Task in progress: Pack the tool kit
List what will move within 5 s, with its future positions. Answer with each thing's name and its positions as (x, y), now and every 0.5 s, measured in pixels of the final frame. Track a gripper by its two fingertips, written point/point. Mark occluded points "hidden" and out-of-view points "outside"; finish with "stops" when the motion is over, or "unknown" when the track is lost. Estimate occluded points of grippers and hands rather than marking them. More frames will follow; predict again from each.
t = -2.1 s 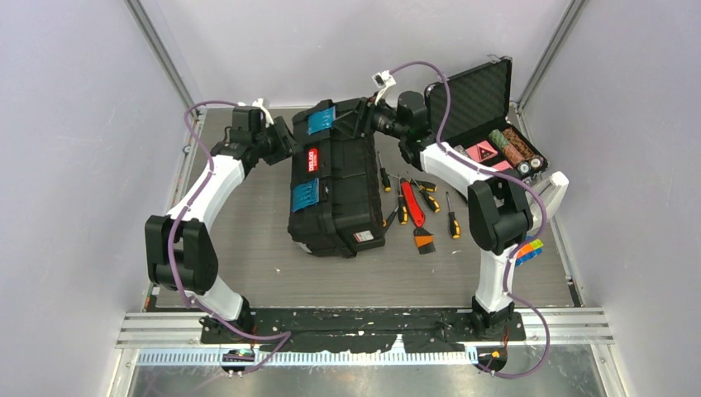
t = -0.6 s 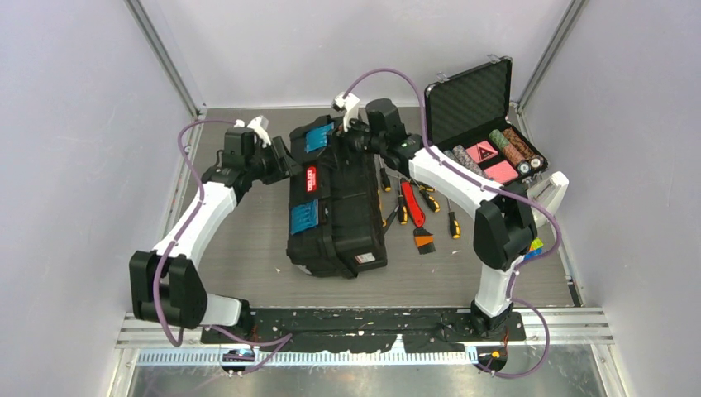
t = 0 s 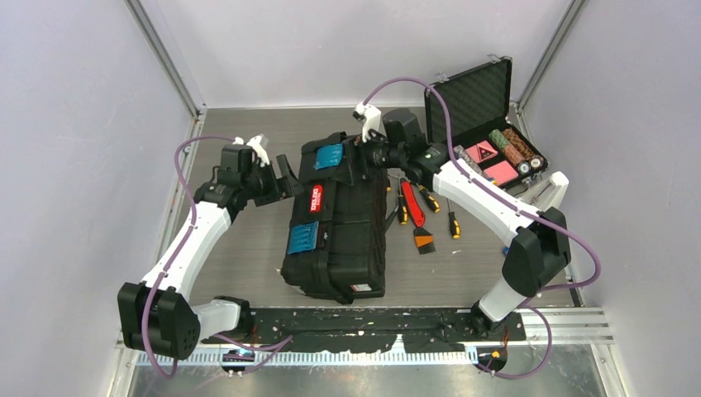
robot's left gripper: (281, 196)/(304, 189) (289, 194)/(311, 186) (298, 189)/(315, 182) (304, 186)/(318, 181) (303, 186)/(317, 180) (297, 188)/(313, 182) (284, 189)/(306, 180) (295, 169)/(315, 157) (305, 158)/(323, 146) stops
robot's right gripper: (334, 176)/(351, 165) (335, 168)/(352, 157) (333, 161)/(348, 153) (339, 156)/(347, 149) (335, 158)/(342, 149) (353, 159)/(370, 152) (357, 169)/(376, 163) (343, 169)/(361, 162) (336, 168)/(347, 163) (335, 167)/(345, 163) (328, 160)/(345, 161)

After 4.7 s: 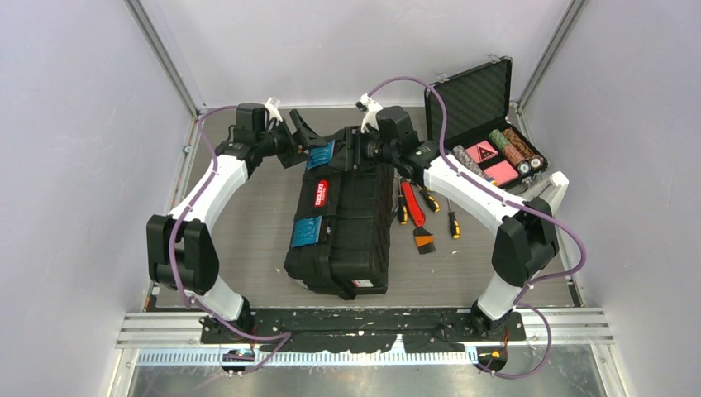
robot's left gripper: (310, 157)/(326, 143) (309, 160)/(325, 147) (307, 163)/(323, 151) (303, 161)/(319, 147) (312, 148)/(318, 141) (329, 138)/(333, 134) (328, 135)/(341, 126) (323, 135)/(332, 131) (326, 134)/(327, 133) (319, 138)/(320, 135) (299, 150)/(305, 142)
robot's right gripper: (330, 164)/(344, 162) (332, 156)/(347, 159) (335, 155)/(345, 158) (333, 151)/(339, 153) (332, 148)/(343, 152) (334, 145)/(353, 150) (334, 144)/(352, 148) (332, 146)/(350, 149) (331, 148)/(347, 148) (329, 147)/(343, 146) (321, 153)/(334, 150)

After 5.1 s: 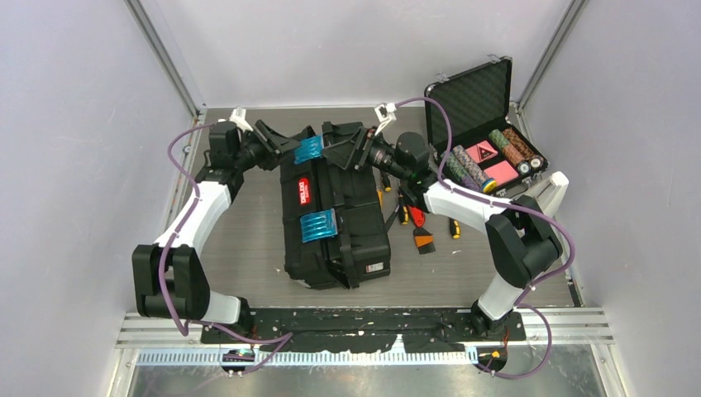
robot's left gripper: (292, 152)/(299, 143) (296, 155)/(298, 151) (296, 147)/(296, 147) (297, 145)/(297, 145) (309, 126)/(310, 125) (313, 131)/(316, 124) (315, 131)/(319, 123) (315, 131)/(319, 123) (315, 130)/(320, 123) (315, 131)/(320, 123) (296, 147)/(307, 133)
robot's right gripper: (321, 153)/(334, 150) (320, 153)/(333, 150) (320, 151)/(333, 149) (320, 150)/(332, 148) (317, 150)/(329, 148) (317, 149)/(329, 147) (325, 156)/(344, 150) (320, 149)/(339, 137) (321, 142)/(334, 132) (321, 136)/(329, 129) (320, 139)/(322, 135)

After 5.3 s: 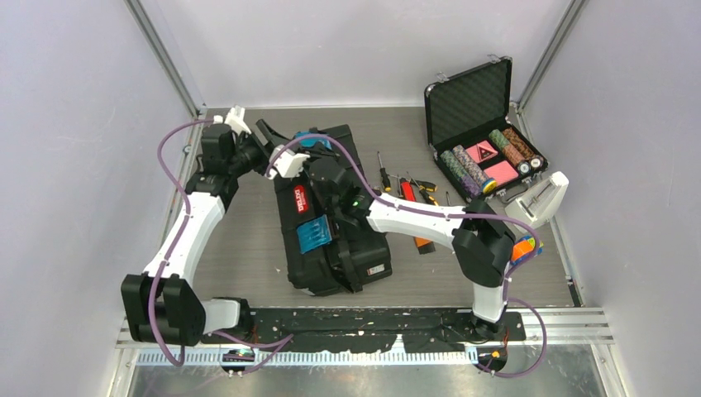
robot's left gripper: (284, 158)/(298, 146) (275, 171)/(287, 162) (274, 180)/(290, 169) (291, 214)/(308, 207) (295, 221)/(309, 214) (298, 242)/(311, 234) (311, 238)/(313, 235) (318, 219)/(318, 219) (331, 215)/(331, 215) (336, 220)/(345, 216) (328, 214)/(347, 212)
robot's right gripper: (314, 148)/(318, 141) (314, 166)/(326, 144) (329, 164)/(353, 142) (341, 218)/(356, 207) (338, 222)/(345, 217) (337, 222)/(343, 218) (337, 221)/(343, 218) (340, 218)/(345, 216) (351, 210)/(358, 209) (360, 205)/(374, 199) (361, 180)/(382, 171)

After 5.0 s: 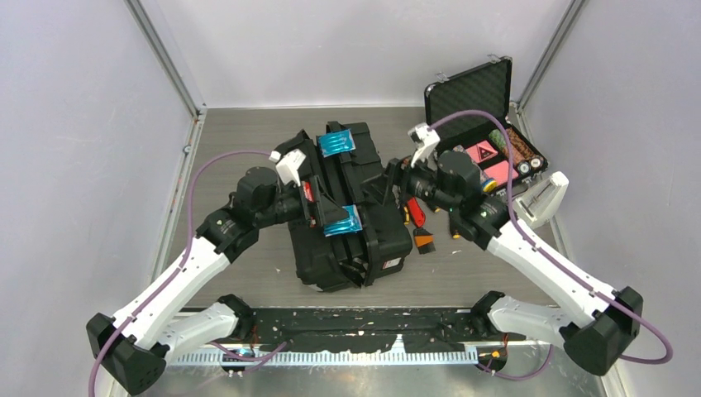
black toolbox with blue latches: (343, 207) (342, 206) (341, 206) (341, 206) (339, 205) (335, 202) (325, 194) (316, 187) (307, 179) stops
robot's left gripper: (328, 214)/(346, 212) (323, 213)/(346, 212) (281, 202)/(314, 200) (282, 185)/(317, 184) (280, 189)/(304, 188) (275, 188)/(286, 186) (268, 172)/(272, 171) (243, 157)/(246, 156) (232, 160)/(242, 154) (236, 165)/(255, 156) (289, 188)/(313, 180)
robot's right gripper: (363, 185)/(383, 175) (341, 177)/(364, 167) (346, 181)/(362, 173) (346, 180)/(361, 172) (351, 174)/(366, 167) (357, 168)/(371, 164) (357, 161)/(366, 159) (349, 147)/(356, 147) (344, 141)/(351, 142) stops

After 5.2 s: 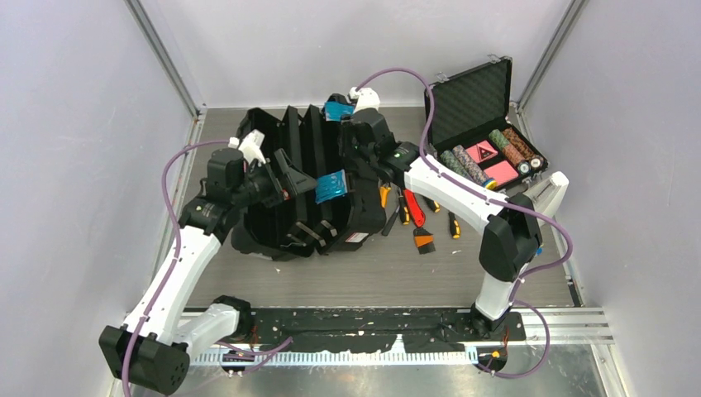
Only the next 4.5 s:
robot's left gripper: (296, 192)/(317, 182) (304, 188)/(322, 178) (311, 177)/(330, 168) (318, 183)/(339, 170) (312, 183)/(337, 170) (319, 189)/(345, 176) (323, 187)/(339, 178) (328, 179)/(342, 171) (241, 175)/(276, 165) (228, 189)/(260, 189)

